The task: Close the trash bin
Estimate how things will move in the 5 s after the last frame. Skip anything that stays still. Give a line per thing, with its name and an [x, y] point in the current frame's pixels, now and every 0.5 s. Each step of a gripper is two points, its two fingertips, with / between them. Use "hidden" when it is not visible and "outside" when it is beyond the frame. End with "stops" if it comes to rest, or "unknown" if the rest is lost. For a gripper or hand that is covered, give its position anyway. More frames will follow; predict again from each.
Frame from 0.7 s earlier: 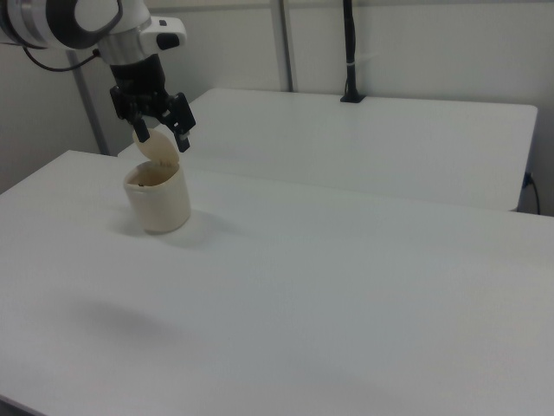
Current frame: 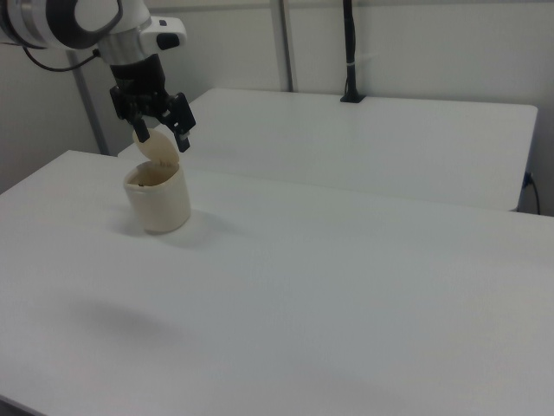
cream trash bin lid: [156, 147] [156, 147] [156, 147] [156, 147] [156, 147] [156, 147] [156, 147] [156, 149] [157, 151] [156, 159] [155, 164]
gripper: [184, 149]/[148, 141] [187, 150]/[151, 142] [172, 133]/[147, 123] [159, 114]/[158, 112] [155, 121]/[155, 121] [155, 119]/[155, 118] [156, 126]/[156, 126] [150, 127]/[150, 127] [151, 136]/[151, 136] [154, 149]/[154, 149] [147, 155]/[147, 155]

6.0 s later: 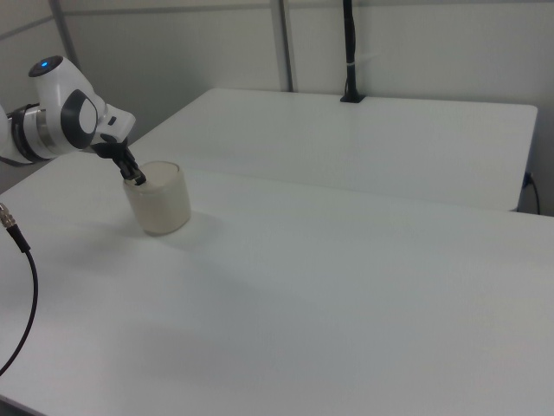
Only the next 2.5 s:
gripper: [143, 180]/[143, 180] [146, 174]/[145, 174] [135, 147]/[135, 147] [141, 142]/[140, 142] [168, 154]/[153, 150] [194, 152]/[155, 145]

